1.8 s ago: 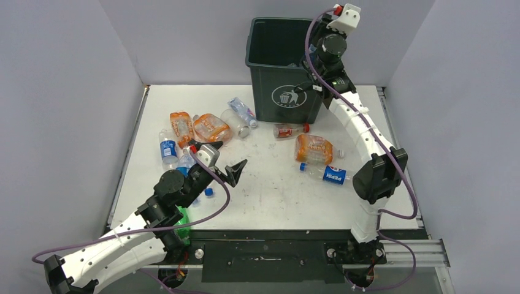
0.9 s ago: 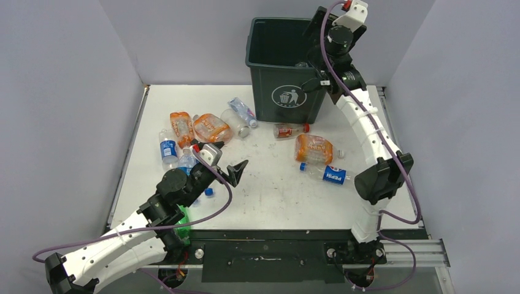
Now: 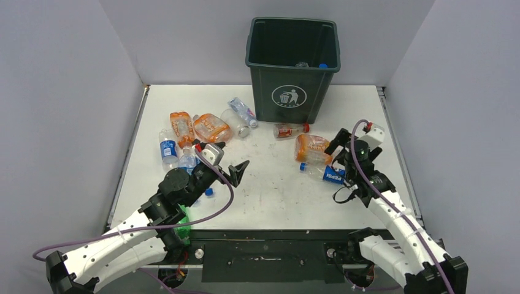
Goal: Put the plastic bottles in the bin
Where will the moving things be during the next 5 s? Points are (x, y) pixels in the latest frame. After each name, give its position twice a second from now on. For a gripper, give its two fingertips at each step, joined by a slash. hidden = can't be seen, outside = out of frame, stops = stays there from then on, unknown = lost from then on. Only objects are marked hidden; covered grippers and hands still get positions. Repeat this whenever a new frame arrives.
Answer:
Pepsi bottle with blue label: (328, 174) (322, 175) (311, 186) (311, 187) (307, 184) (299, 178) (284, 180) (271, 188) (268, 184) (253, 162) (246, 161)
robot's left gripper: (226, 143)/(249, 160) (230, 147)/(252, 165) (233, 149)/(254, 167) (237, 152)/(258, 170) (237, 153)/(258, 171) (238, 154)/(259, 171) (248, 165)/(263, 177) (266, 167)/(275, 184) (275, 179)/(277, 188) (253, 146)/(259, 156) (249, 158)/(255, 169)
robot's right gripper: (332, 142)/(355, 154) (345, 159)/(360, 178) (316, 170)/(331, 187) (307, 175)/(329, 182) (300, 190)/(323, 192) (297, 192)/(308, 192) (279, 190)/(285, 185) (263, 202)/(268, 194) (263, 200)/(269, 190) (267, 187)/(281, 169) (256, 164)/(279, 148)

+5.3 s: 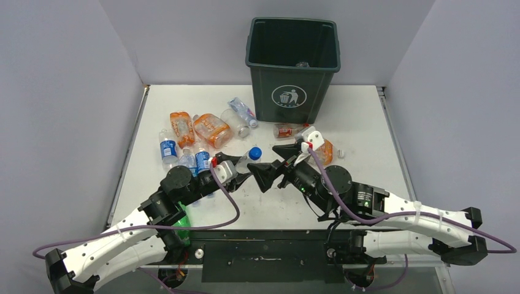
Pepsi bottle with blue label: (245, 164) (245, 165) (246, 165) (247, 166) (254, 157) (305, 88) (315, 43) (301, 57) hidden hidden hidden
robot's left gripper: (248, 159)/(254, 169) (250, 160)/(255, 171) (250, 160)/(256, 171) (250, 161)/(255, 171) (247, 156)/(259, 178) (237, 146)/(256, 171) (223, 139)/(246, 159) (222, 137)/(246, 156) (224, 138)/(247, 157) (222, 138)/(245, 156) (226, 140)/(248, 159)
robot's right gripper: (248, 164)/(272, 147) (244, 154)/(266, 140) (243, 148)/(261, 137) (240, 153)/(258, 142) (246, 150)/(255, 145) (317, 65)/(330, 67) (328, 12)/(338, 18) (311, 10)/(334, 22) (306, 7)/(331, 19) (320, 113)/(340, 123) (346, 147)/(356, 165)

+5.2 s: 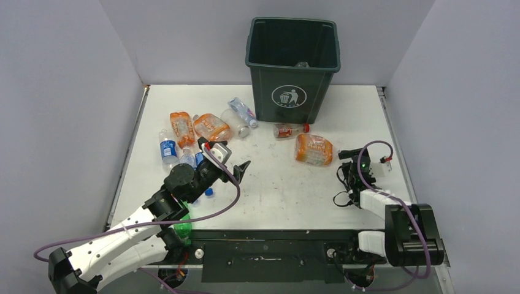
large orange bottle with white cap: (316, 150) (316, 150) (314, 149) (314, 150) (314, 157) (307, 175) (299, 194) (291, 213) (289, 213) (287, 212) (284, 207)
robot's left gripper: (228, 142)/(250, 160) (228, 142)/(250, 160) (230, 143)/(251, 161) (231, 143)/(252, 162) (231, 144)/(252, 163) (249, 148)/(266, 169) (258, 158)/(272, 178) (255, 163)/(272, 177) (266, 196)/(283, 205) (272, 204)/(283, 208) (272, 205)/(276, 207)
robot's right gripper: (344, 151)/(350, 171) (346, 143)/(349, 162) (330, 146)/(334, 159) (330, 150)/(333, 160) (331, 153)/(336, 162) (294, 173)/(305, 173) (283, 186)/(300, 184) (292, 186)/(312, 187) (299, 208)/(317, 215) (289, 205)/(304, 212) (291, 206)/(299, 209)

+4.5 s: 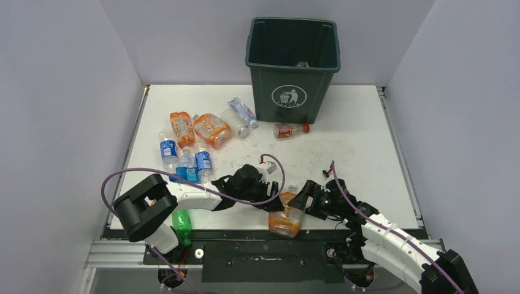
large orange bottle with white cap: (287, 212) (284, 207) (280, 198) (276, 179) (271, 161) (263, 146) (251, 142) (254, 151) (256, 155) (256, 156) (263, 137)
robot's left gripper: (273, 204)/(283, 208) (272, 205)/(276, 207) (261, 175)/(275, 180) (256, 157)/(266, 168) (264, 164)/(266, 177) (272, 154)/(273, 160) (245, 140)/(251, 149) (249, 148)/(255, 157) (252, 152)/(258, 161) (252, 151)/(258, 161) (239, 139)/(258, 163)
robot's right gripper: (289, 205)/(304, 212) (291, 205)/(299, 209) (289, 183)/(295, 185) (286, 162)/(290, 160) (285, 158)/(286, 153) (283, 150)/(289, 139) (299, 120)/(316, 107) (253, 131)/(275, 117) (254, 129)/(270, 120) (257, 129)/(267, 124) (266, 117)/(275, 113)

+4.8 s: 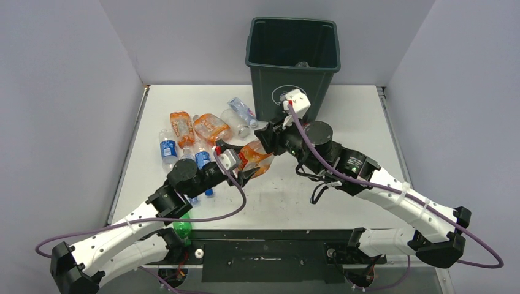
large orange bottle with white cap: (256, 157) (271, 113) (286, 70) (289, 57) (283, 65) (286, 69) hidden (285, 70) stops
robot's left gripper: (247, 147)/(260, 166) (231, 135)/(253, 156) (230, 135)/(253, 154) (230, 134)/(252, 153) (231, 135)/(253, 154) (230, 134)/(253, 153) (232, 135)/(254, 154) (233, 136)/(255, 155) (231, 135)/(253, 154) (232, 135)/(254, 155) (238, 140)/(259, 159)
robot's right gripper: (257, 130)/(265, 126) (303, 61)/(314, 60) (316, 10)/(326, 11) (298, 38)/(307, 39) (285, 52)/(306, 53) (277, 38)/(304, 41) (286, 75)/(309, 76) (278, 47)/(302, 49) (265, 53)/(286, 55) (274, 67)/(295, 69) (305, 124)/(324, 130)

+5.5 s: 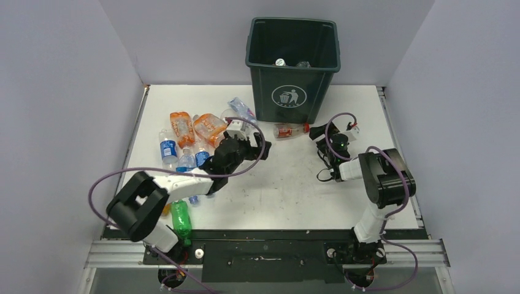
small bottle with red cap and label: (290, 130) (290, 130) (290, 130) (290, 130) (286, 128) (285, 135) (284, 139) (283, 140) (278, 134) (281, 142) (283, 148)
robot's left gripper: (249, 140)/(270, 142) (260, 122)/(279, 120) (267, 133)/(283, 131) (275, 139)/(283, 139) (273, 143)/(282, 143) (261, 140)/(277, 140) (249, 134)/(270, 136) (229, 115)/(254, 125) (222, 127)/(247, 137) (222, 126)/(247, 136) (229, 129)/(253, 140)
robot's right gripper: (312, 128)/(323, 140) (308, 123)/(316, 134) (302, 123)/(309, 133) (295, 124)/(302, 134) (288, 126)/(291, 132) (292, 139)/(292, 140) (294, 140)/(304, 152) (283, 130)/(293, 144) (280, 125)/(288, 137) (281, 129)/(284, 135) (291, 144)/(296, 149)

